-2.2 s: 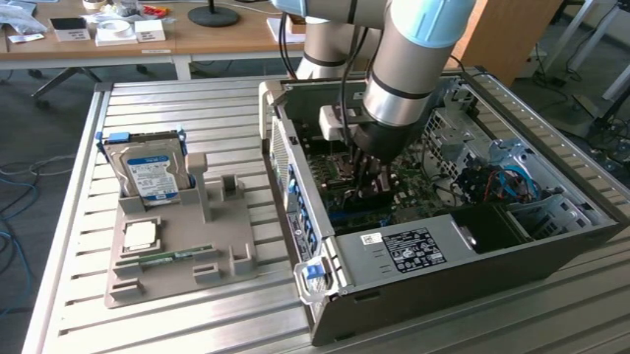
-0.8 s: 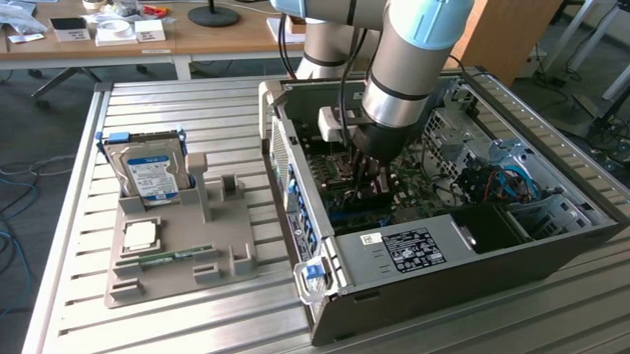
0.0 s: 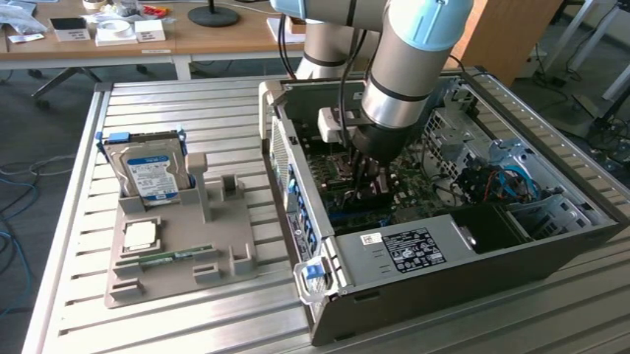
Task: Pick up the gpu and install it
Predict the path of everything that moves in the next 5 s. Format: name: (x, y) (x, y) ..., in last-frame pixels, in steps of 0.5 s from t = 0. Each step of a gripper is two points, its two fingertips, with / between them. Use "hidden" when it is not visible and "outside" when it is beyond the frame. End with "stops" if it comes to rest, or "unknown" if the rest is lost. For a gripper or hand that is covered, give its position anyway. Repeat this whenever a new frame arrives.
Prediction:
gripper: (353, 194)/(356, 202) (353, 194)/(356, 202) (352, 192)/(356, 203) (351, 187)/(358, 207) (351, 187)/(358, 207) (353, 183)/(359, 203) (354, 177)/(361, 197) (356, 171)/(363, 192) (357, 167)/(364, 187) stops

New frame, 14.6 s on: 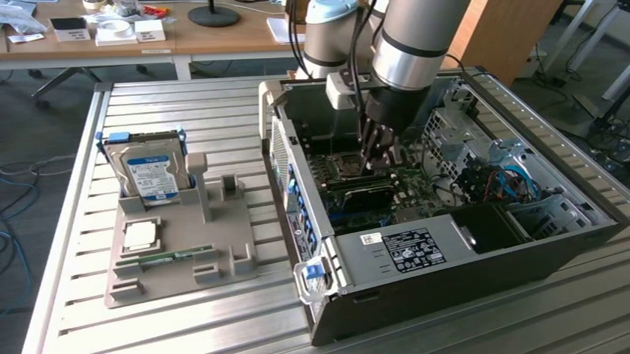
gripper: (365, 173)/(366, 173) (364, 176)/(365, 176) (364, 177)/(364, 177) (363, 179)/(363, 179) (362, 181)/(362, 181) (362, 181)/(362, 182) stops

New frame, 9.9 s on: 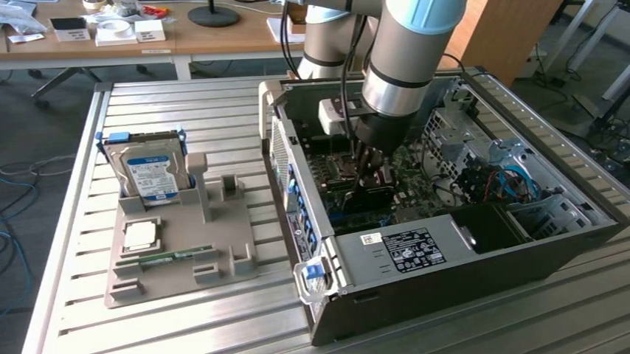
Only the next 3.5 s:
gripper: (359, 188)/(359, 189) (360, 185)/(360, 186) (361, 182)/(361, 182) (362, 177)/(363, 177) (364, 171)/(364, 171) (366, 165)/(366, 165) stops

